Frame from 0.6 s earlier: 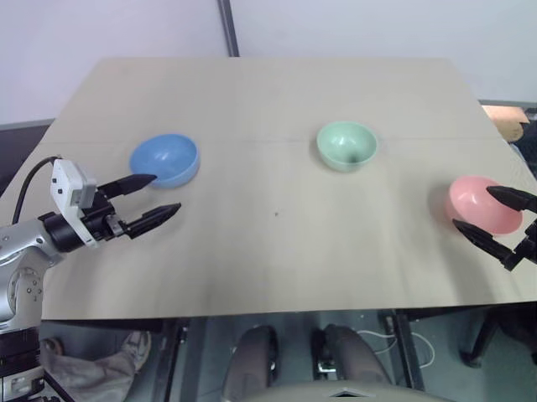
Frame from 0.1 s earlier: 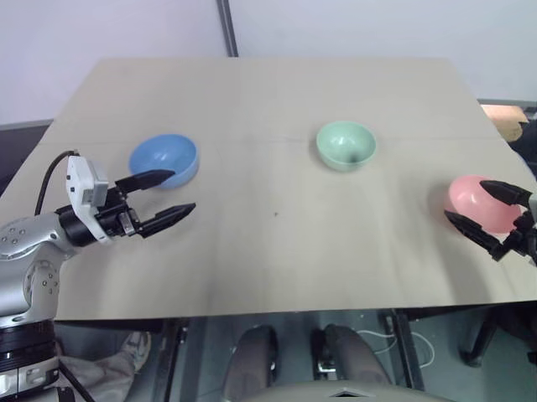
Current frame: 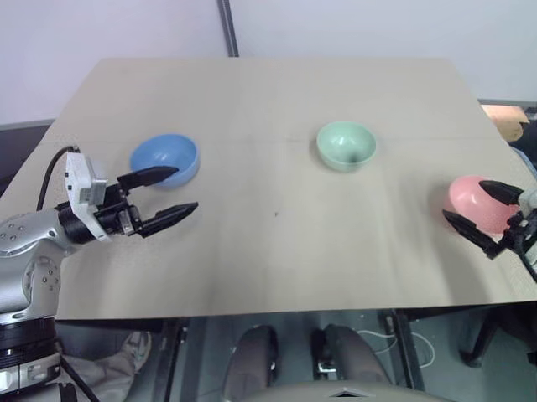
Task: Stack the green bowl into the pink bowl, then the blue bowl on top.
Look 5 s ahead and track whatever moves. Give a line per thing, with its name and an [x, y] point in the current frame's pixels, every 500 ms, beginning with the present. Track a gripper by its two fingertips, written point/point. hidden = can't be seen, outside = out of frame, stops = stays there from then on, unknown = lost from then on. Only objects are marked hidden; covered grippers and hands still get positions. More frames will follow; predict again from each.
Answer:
pink bowl: [483, 205] [481, 199] [479, 192] [358, 179] [319, 194] [321, 196] [313, 195] [317, 194] [320, 193] [324, 197] [328, 195]
green bowl: [346, 146] [346, 146] [346, 146] [346, 146] [346, 146] [344, 145] [347, 137] [367, 121] [335, 173] [325, 199] [332, 193]
blue bowl: [164, 160] [164, 160] [164, 160] [164, 160] [164, 160] [161, 161] [154, 162] [154, 162] [163, 161] [163, 161] [211, 156]
left gripper: [179, 169]/[199, 203] [201, 174]/[214, 216] [223, 180]/[229, 228] [211, 185]/[217, 229] [208, 181]/[216, 223] [209, 181]/[219, 222] [207, 178]/[219, 219] [203, 173]/[216, 215] [186, 151]/[206, 180] [156, 148]/[191, 172] [195, 154]/[222, 173]
right gripper: [478, 183]/[442, 210] [468, 189]/[441, 207] [458, 195]/[439, 204] [349, 198]/[334, 209] [315, 184]/[304, 211] [345, 120]/[329, 161] [363, 140]/[354, 168] [358, 148]/[353, 155] [344, 185]/[340, 205] [370, 136]/[348, 181] [389, 145]/[362, 188]

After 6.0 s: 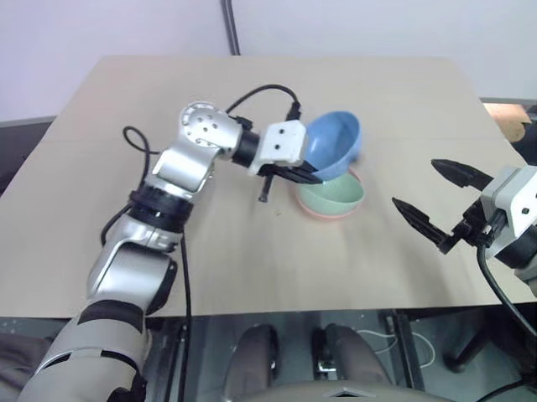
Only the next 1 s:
blue bowl: [331, 146] [332, 167] [330, 178]
left gripper: [317, 169]/[323, 182] [305, 157]/[312, 185] [274, 148]/[287, 185]
right gripper: [430, 162]/[392, 199] [424, 174]/[388, 208] [417, 187]/[388, 216]

